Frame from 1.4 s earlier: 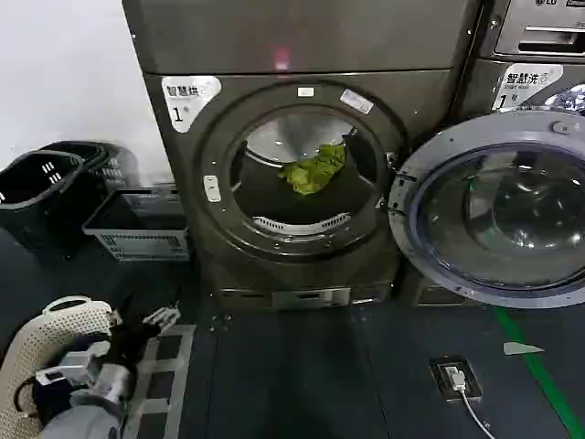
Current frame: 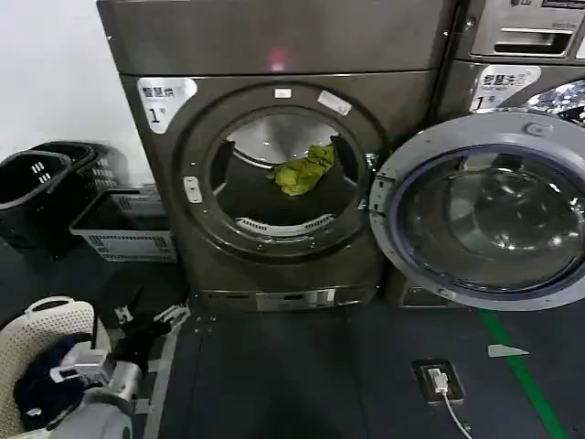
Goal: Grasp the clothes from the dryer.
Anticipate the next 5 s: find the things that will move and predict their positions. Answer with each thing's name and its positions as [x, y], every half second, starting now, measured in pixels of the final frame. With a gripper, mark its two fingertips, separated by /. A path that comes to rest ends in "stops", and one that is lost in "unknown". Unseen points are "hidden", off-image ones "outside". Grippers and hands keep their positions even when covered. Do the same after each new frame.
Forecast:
green cloth: [303, 171] [291, 171] [277, 172] [262, 173] [258, 176] [258, 185] [252, 197] [250, 208] [247, 221] [242, 241] hidden

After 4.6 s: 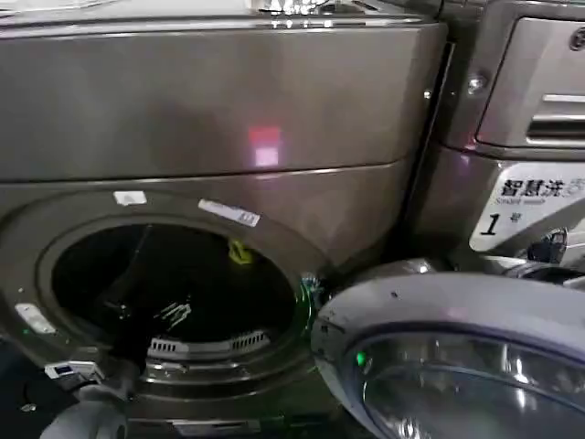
robot's left gripper: [162, 269]/[197, 270] [164, 268]/[198, 269] [165, 268]/[199, 269] [173, 257]/[206, 259] [190, 221]/[220, 222] [209, 195]/[235, 196] [247, 195]/[268, 206] [248, 216]/[257, 238] [239, 237]/[240, 259] [242, 253]/[242, 253] [251, 231]/[251, 231]

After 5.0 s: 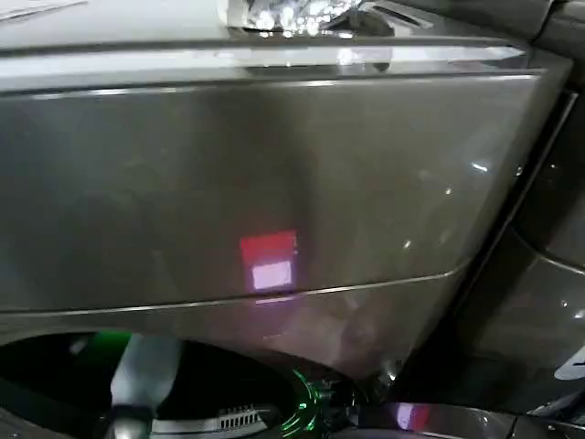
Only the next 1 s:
robot's left gripper: [251, 231]/[251, 231] [239, 211]/[239, 211] [208, 211]/[208, 211]

